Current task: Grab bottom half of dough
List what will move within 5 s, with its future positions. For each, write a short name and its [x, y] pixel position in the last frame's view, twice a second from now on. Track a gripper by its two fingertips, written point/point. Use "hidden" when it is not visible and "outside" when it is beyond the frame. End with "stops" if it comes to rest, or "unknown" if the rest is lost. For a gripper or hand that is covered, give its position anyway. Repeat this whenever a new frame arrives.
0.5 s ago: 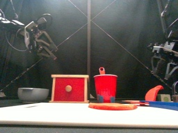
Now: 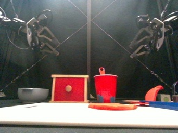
left gripper: [59, 45]/[58, 54] [62, 41]/[61, 51] [64, 37]/[64, 47] [78, 42]/[71, 59] [89, 62]/[77, 81] [88, 72]/[88, 82] [91, 84]/[100, 88] [100, 94]/[109, 95] [103, 105]/[110, 102] [105, 110]/[111, 105] [105, 110]/[111, 105]
right gripper: [130, 47]/[131, 57] [129, 45]/[130, 56] [128, 43]/[128, 54] [129, 48]/[129, 58] [131, 52]/[131, 61] [131, 52]/[132, 61] [132, 53]/[132, 62] [133, 53]/[133, 63] [133, 54]/[134, 64] stops

